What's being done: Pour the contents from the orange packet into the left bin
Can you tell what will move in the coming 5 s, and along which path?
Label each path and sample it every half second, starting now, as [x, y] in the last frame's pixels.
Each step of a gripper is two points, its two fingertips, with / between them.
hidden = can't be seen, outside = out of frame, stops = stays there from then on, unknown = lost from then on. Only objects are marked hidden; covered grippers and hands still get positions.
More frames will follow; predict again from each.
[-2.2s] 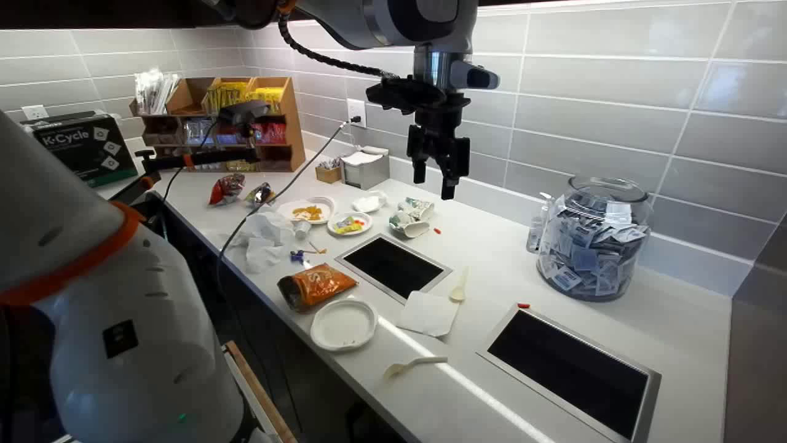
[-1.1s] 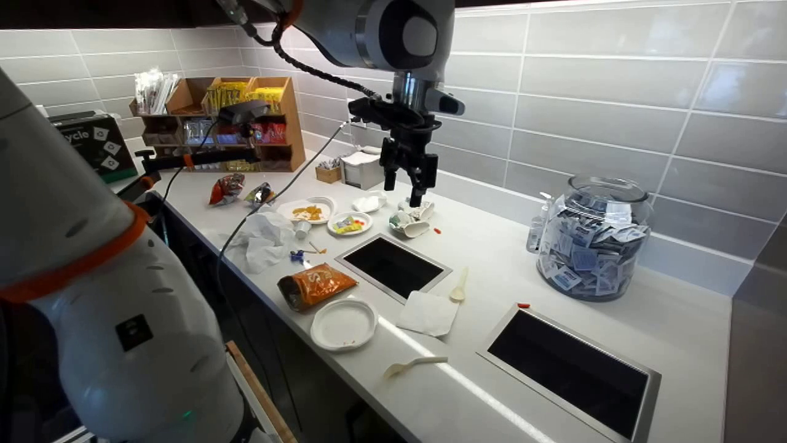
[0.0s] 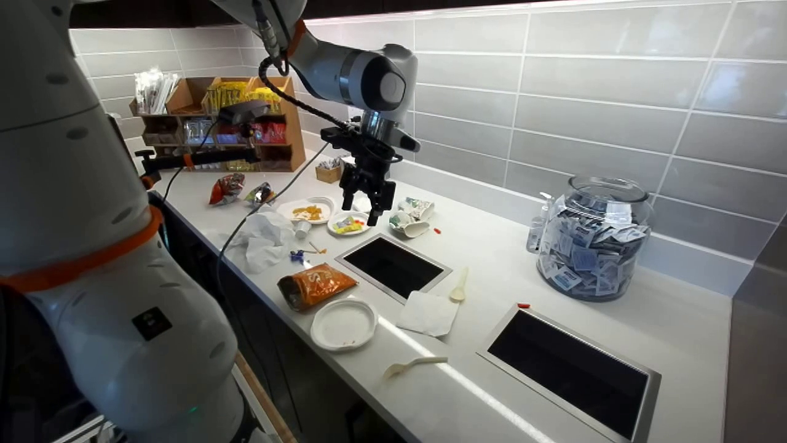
gripper: [372, 226]/[348, 212] [345, 234]/[323, 220] [332, 244]/[309, 231] [330, 255]/[305, 244] [334, 264]/[308, 254] [335, 272]/[310, 262] [335, 278]/[309, 268] [326, 285]/[313, 279] [320, 282]/[320, 282] [328, 276]/[317, 271] [335, 277]/[309, 266]

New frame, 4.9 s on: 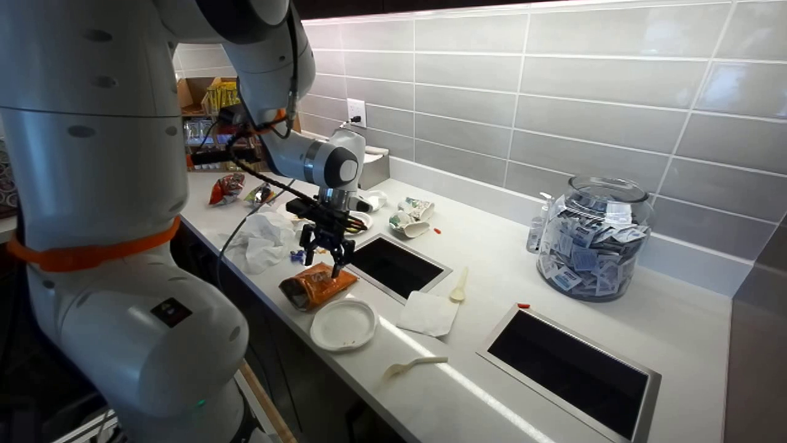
orange snack packet: [317, 287] [317, 287] [317, 287] [316, 288] [317, 287] [322, 280] [326, 273] [330, 277] stops
gripper: [334, 277]/[310, 266] [336, 280]/[309, 268] [333, 284]/[310, 274] [325, 284]/[317, 280] [324, 280]/[324, 280] [327, 267]/[327, 267] [329, 255]/[328, 255] [333, 262]/[320, 256] [342, 271]/[314, 261] [347, 276]/[319, 267] [342, 282]/[325, 276]

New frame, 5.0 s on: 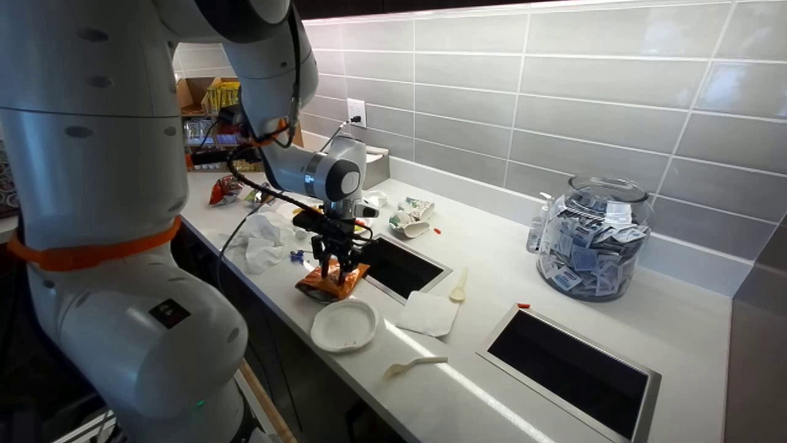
orange snack packet: [331, 282] [331, 281] [333, 276] [333, 268] [333, 260] [331, 266] [327, 282] stops
gripper: [342, 282]/[325, 276] [334, 280]/[334, 280] [335, 267]/[335, 267] [337, 249]/[337, 249] [337, 239]/[337, 239] [323, 252]/[322, 252] [328, 269]/[313, 260] [345, 275]/[318, 260] [343, 288]/[316, 272] [332, 292]/[316, 281] [324, 285]/[324, 284]

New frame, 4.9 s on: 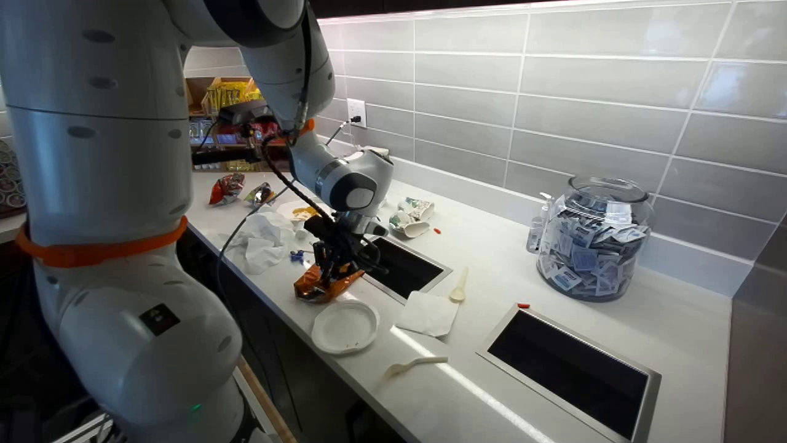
orange snack packet: [326, 282] [328, 273] [332, 261] [338, 252] [347, 242] [359, 232] [368, 223] [376, 215] [384, 207] [389, 202] [392, 201]
gripper: [326, 287]/[322, 284] [326, 276]/[325, 276] [330, 261]/[330, 261] [333, 248]/[333, 248] [334, 248]/[334, 248] [352, 236]/[351, 236] [370, 224]/[370, 223] [378, 212]/[377, 212] [380, 205]/[380, 205] stops

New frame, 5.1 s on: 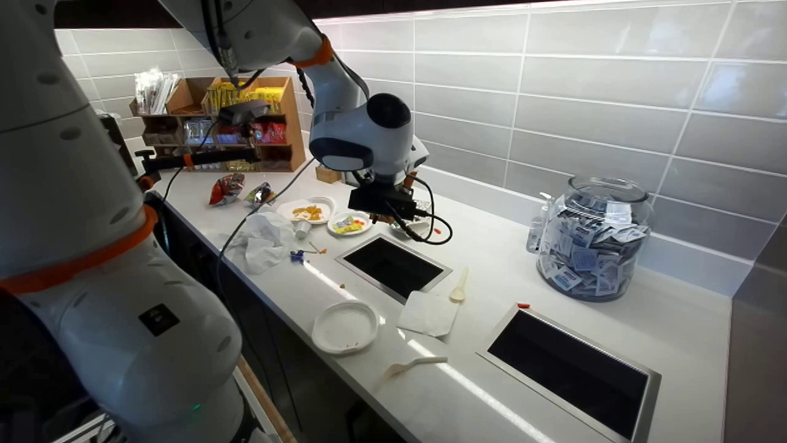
gripper: [385, 206]/[385, 205] [386, 208]/[386, 208] [384, 211]/[384, 211] [384, 211]/[384, 211] [384, 209]/[384, 209] [388, 213]/[388, 213] [393, 218]/[392, 218] [391, 209]/[391, 209] [391, 208]/[390, 208] [389, 210]/[389, 210] [391, 225]/[391, 225]

